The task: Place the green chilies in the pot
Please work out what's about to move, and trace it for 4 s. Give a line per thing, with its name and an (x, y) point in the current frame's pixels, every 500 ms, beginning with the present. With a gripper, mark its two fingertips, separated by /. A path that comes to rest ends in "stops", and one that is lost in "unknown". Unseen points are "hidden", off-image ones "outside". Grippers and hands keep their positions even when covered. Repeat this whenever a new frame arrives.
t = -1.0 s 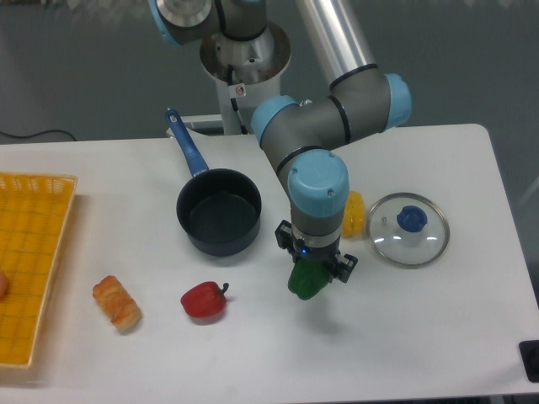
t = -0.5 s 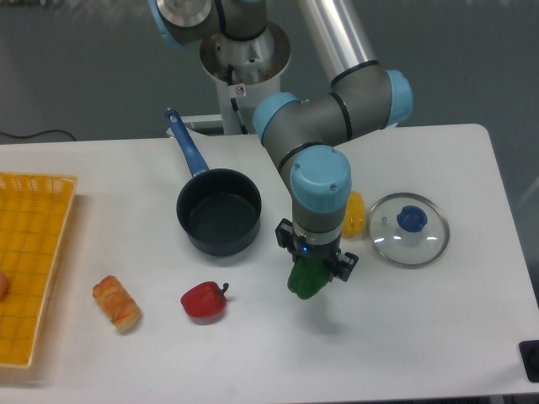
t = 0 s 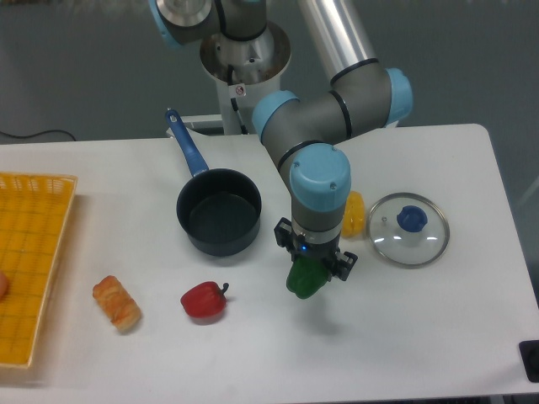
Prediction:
green pepper: (307, 277) (296, 268) (260, 254) (228, 232) (217, 212) (224, 202) (226, 204) stops
gripper: (327, 274)/(303, 261) (316, 267)/(292, 254) (280, 252)/(259, 236) (246, 233)/(227, 216) (233, 211)/(217, 191) (232, 206)/(218, 186) (231, 214)/(217, 195) (230, 218)/(215, 196) (233, 224)/(211, 190)

